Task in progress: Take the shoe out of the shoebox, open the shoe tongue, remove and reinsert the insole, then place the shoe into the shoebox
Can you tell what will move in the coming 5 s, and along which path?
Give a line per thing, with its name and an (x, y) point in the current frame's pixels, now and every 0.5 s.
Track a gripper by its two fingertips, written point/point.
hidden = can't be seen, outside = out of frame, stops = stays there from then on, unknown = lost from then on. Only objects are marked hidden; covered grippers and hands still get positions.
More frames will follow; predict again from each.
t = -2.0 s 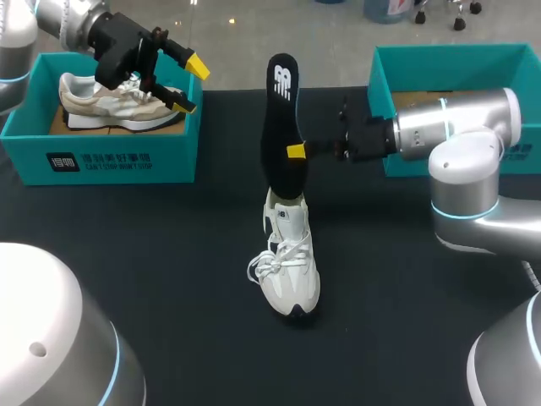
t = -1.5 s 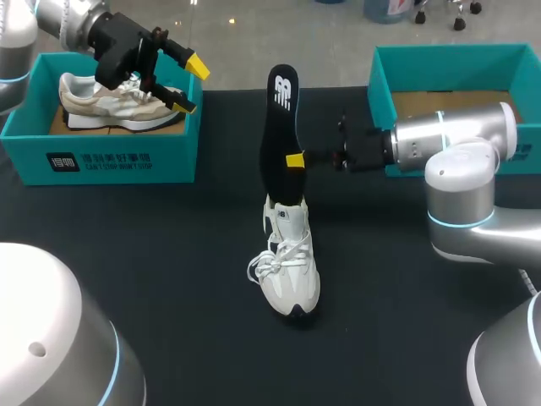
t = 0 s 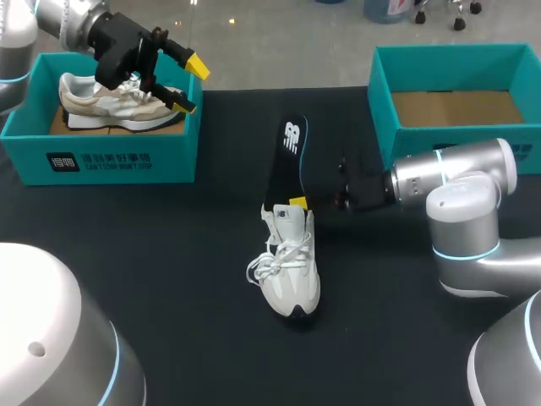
black insole: (287, 186) (287, 186) (286, 185) (286, 189) (286, 196) (286, 197) (286, 205) (287, 216) (287, 220) (288, 230) (290, 237)
robot's right gripper: (290, 206)/(290, 206) (287, 203)/(291, 199) (287, 187)/(289, 183) (286, 189)/(287, 189) (286, 202)/(286, 202) (279, 188)/(281, 185) (282, 194)/(282, 194) (283, 212)/(284, 212) (280, 196)/(282, 195) (279, 199)/(279, 199) (278, 213)/(279, 212)

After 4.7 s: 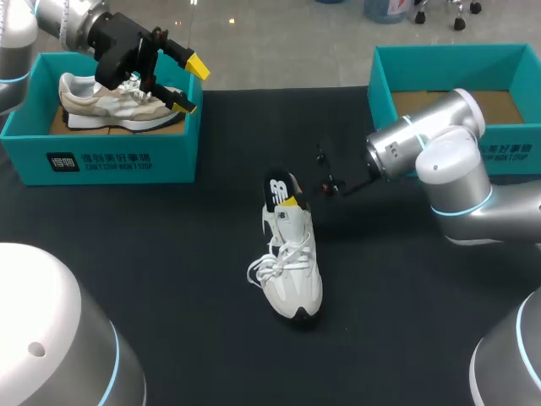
robot's right gripper: (280, 210)/(280, 210) (275, 207)/(277, 205) (278, 190)/(280, 188) (278, 197)/(278, 196) (277, 206)/(278, 205) (275, 199)/(278, 196) (277, 194)/(280, 191) (274, 193)/(274, 193) (271, 197)/(271, 197) (268, 197)/(271, 193) (266, 189)/(271, 182)

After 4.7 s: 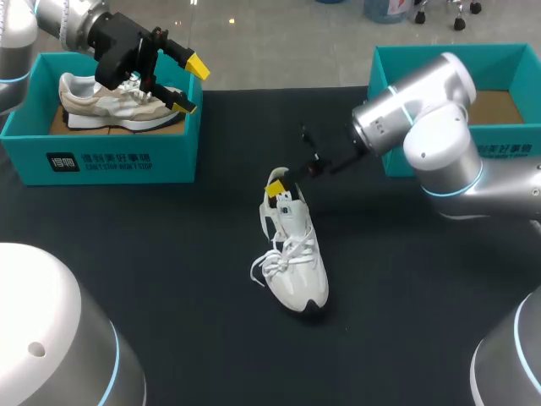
robot's right gripper: (267, 194)/(271, 190) (265, 185)/(271, 178) (268, 172)/(277, 166) (282, 170)/(283, 170) (283, 168)/(283, 168) (282, 176)/(282, 176) (285, 181)/(285, 181) (284, 205)/(284, 205) (288, 209)/(288, 209) (290, 220)/(290, 220) (290, 203)/(290, 203)

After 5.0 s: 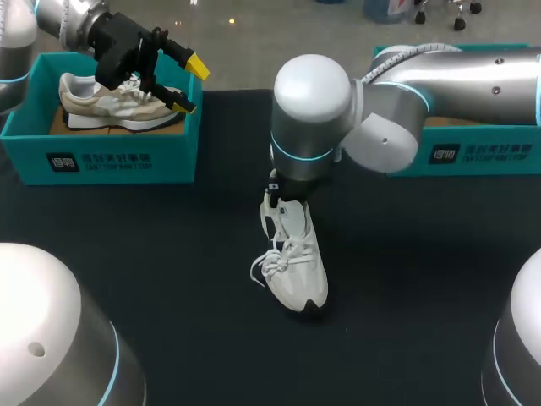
robot's right gripper: (290, 203)/(290, 203) (291, 213)/(291, 213) (286, 217)/(286, 217) (284, 206)/(284, 206) (285, 214)/(285, 214) (294, 220)/(294, 220) (293, 225)/(293, 225) (288, 216)/(291, 216) (283, 220)/(300, 219) (269, 223)/(311, 220) (269, 221)/(312, 218)

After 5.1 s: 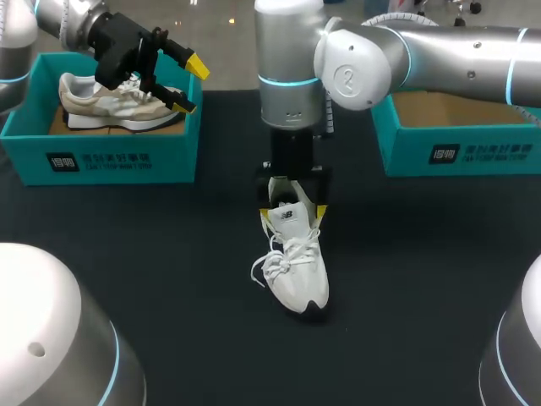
robot's right gripper: (270, 221)/(314, 218) (269, 215)/(314, 212) (269, 208)/(315, 206) (276, 216)/(324, 214) (283, 226)/(310, 225) (294, 228)/(294, 228) (291, 220)/(291, 220) (290, 213)/(290, 213) (291, 208)/(291, 208) (285, 201)/(285, 201) (286, 189)/(286, 189)

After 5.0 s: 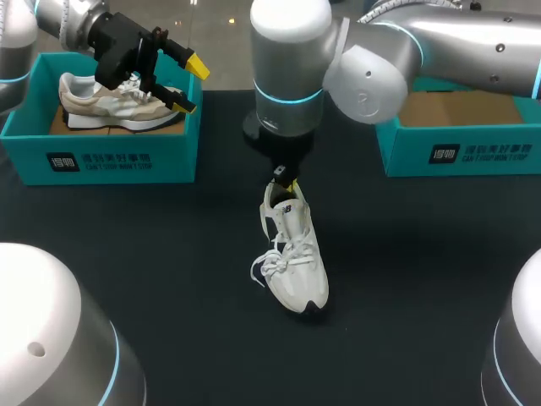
white sneaker: (292, 249) (292, 249) (292, 249) (292, 249) (292, 249) (292, 249) (293, 249) (294, 249) (297, 238) (311, 207) (326, 184)
black insole: (292, 253) (292, 253) (292, 253) (292, 253) (292, 253) (292, 253) (293, 253) (294, 254) (297, 243) (311, 212) (326, 190)
robot's right gripper: (286, 189)/(286, 189) (285, 189)/(285, 189) (281, 176)/(279, 160) (282, 185)/(278, 163) (281, 198)/(278, 177) (281, 198)/(278, 178) (286, 197)/(283, 174) (285, 197)/(284, 184) (287, 190)/(287, 184) (289, 146)/(288, 139) (304, 114)/(301, 107)

